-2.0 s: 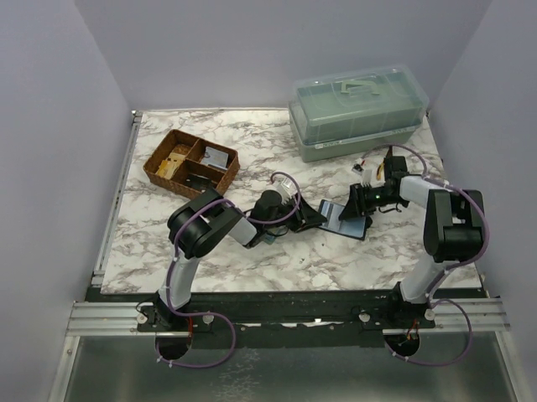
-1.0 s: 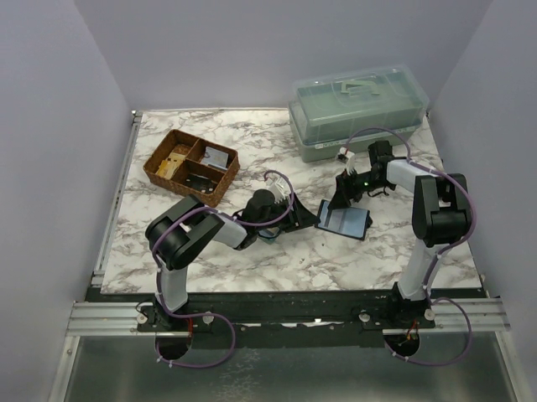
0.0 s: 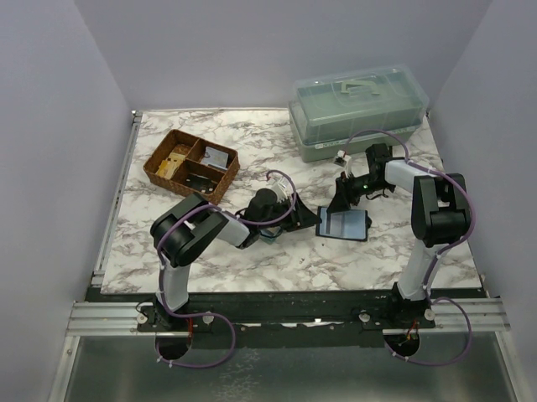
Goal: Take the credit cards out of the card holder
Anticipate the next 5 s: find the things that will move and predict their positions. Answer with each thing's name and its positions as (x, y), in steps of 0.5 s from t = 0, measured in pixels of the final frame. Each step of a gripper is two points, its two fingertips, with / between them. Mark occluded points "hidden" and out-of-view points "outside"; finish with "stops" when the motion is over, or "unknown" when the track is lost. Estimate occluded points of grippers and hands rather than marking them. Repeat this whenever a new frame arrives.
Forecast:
robot's left gripper: (314, 223)/(321, 220) (314, 225)/(321, 222) (315, 225)/(322, 221) (322, 230)/(327, 226) (324, 231)/(328, 226) (325, 231)/(329, 226) (325, 227)/(330, 222) stops
robot's right gripper: (327, 211)/(331, 207) (326, 212)/(330, 208) (326, 212)/(329, 209) (327, 213)/(329, 210) (327, 213)/(329, 211) (327, 214)/(329, 211) (327, 214)/(329, 211) (327, 214)/(329, 211) (326, 213)/(330, 209) (344, 219)/(353, 200) (340, 245)/(341, 217)

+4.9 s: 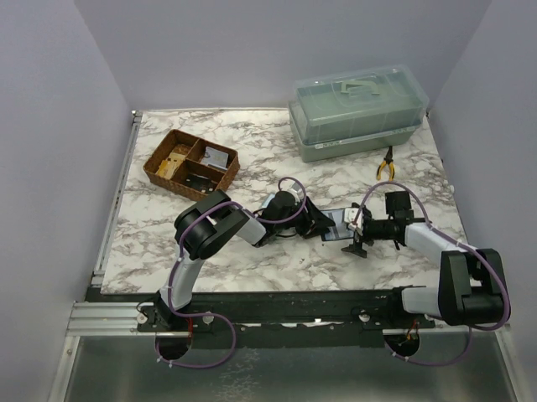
robot's right gripper: (341, 248)/(344, 220) (336, 238)/(337, 210) (337, 235)/(339, 211) (337, 234)/(340, 210) (337, 234)/(340, 211) (337, 234)/(340, 211) (337, 239)/(340, 214) (337, 237)/(340, 212) stops

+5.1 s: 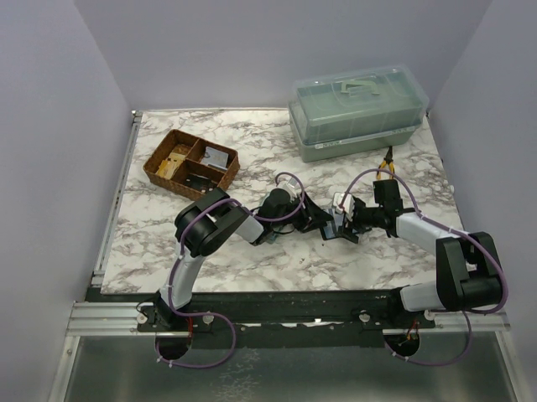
robot's left gripper: (326, 222)/(331, 217) (325, 221)/(331, 216) (320, 201)/(325, 196) (322, 194)/(328, 191) (323, 201)/(327, 199) (325, 202)/(328, 201) (326, 203)/(330, 201) (329, 202)/(332, 201) (332, 206)/(336, 204) (335, 211)/(338, 209) (337, 213)/(339, 212)
robot's right gripper: (336, 233)/(340, 211) (336, 231)/(341, 211) (337, 229)/(341, 211) (337, 229)/(341, 211) (337, 228)/(341, 211) (337, 228)/(341, 211) (337, 228)/(341, 211) (336, 229)/(341, 210) (336, 229)/(342, 207) (342, 225)/(348, 203) (347, 217)/(355, 198)

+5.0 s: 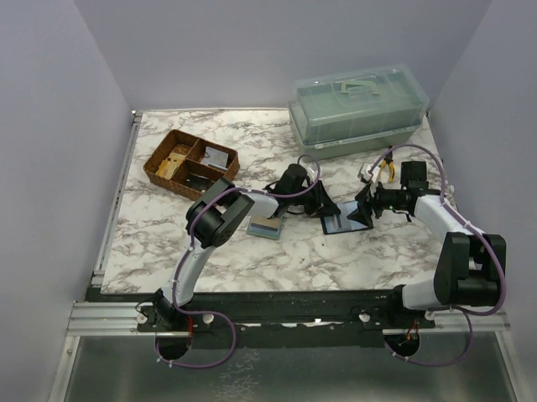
black card holder with blue sleeves: (347, 217) (345, 211) (343, 205) (342, 205) (339, 205) (337, 205) (337, 204) (337, 203) (336, 205) (336, 207) (341, 206)
pale credit card with black stripe: (344, 218) (341, 212) (339, 207) (339, 206) (339, 207) (340, 207) (337, 206) (333, 206) (334, 207) (338, 208) (341, 208)
robot's left gripper: (337, 213)/(339, 212) (331, 216)/(331, 216) (329, 207)/(329, 207) (327, 206)/(327, 206) (331, 206)/(331, 206) (335, 206)/(335, 206) (333, 205)/(333, 205) (328, 207)/(328, 207) (326, 204)/(326, 204) (334, 206)/(334, 206) (338, 205)/(338, 205)
robot's right gripper: (347, 217)/(355, 198) (342, 204)/(347, 196) (339, 210)/(340, 208) (342, 207)/(345, 205) (343, 209)/(344, 207) stops

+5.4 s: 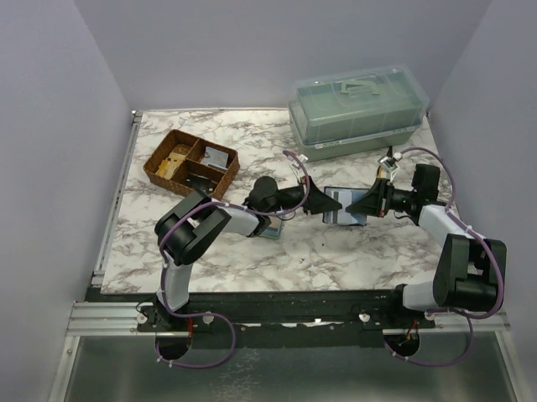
black card holder with blue sleeves: (345, 206) (341, 207) (341, 206) (341, 206) (340, 206) (339, 206) (332, 204) (326, 202) (328, 214) (330, 224) (329, 224)
pale credit card with black stripe: (343, 207) (341, 208) (341, 207) (341, 207) (342, 207) (343, 206) (345, 203) (347, 200) (353, 197) stops
robot's left gripper: (340, 204)/(341, 205) (318, 201)/(323, 203) (308, 207)/(315, 207) (321, 208)/(325, 208) (325, 208)/(326, 207) (324, 207)/(324, 207) (316, 206)/(316, 206) (311, 202)/(311, 202) (311, 213)/(311, 213) (315, 226)/(316, 225) (304, 218)/(312, 214)
robot's right gripper: (346, 208)/(346, 208) (346, 208)/(346, 208) (346, 207)/(346, 207) (346, 207)/(346, 207) (346, 207)/(346, 207) (346, 208)/(346, 207) (346, 208)/(345, 208) (354, 204)/(354, 204) (360, 200)/(360, 200) stops

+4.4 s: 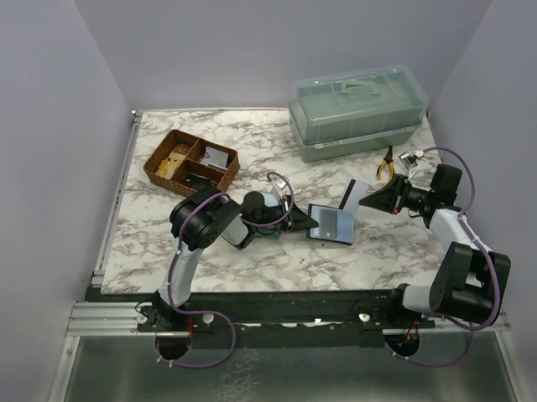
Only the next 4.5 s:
pale credit card with black stripe: (354, 197) (353, 198) (353, 198) (352, 199) (341, 199) (325, 198) (288, 185) (226, 158) (218, 157) (216, 157)
robot's left gripper: (317, 223)/(317, 223) (307, 223)/(313, 220) (288, 205)/(304, 205) (315, 197)/(323, 199) (339, 201)/(343, 201) (336, 206)/(336, 206) (285, 180)/(285, 180) (225, 157)/(225, 157) (215, 152)/(215, 152) (208, 159)/(215, 138)

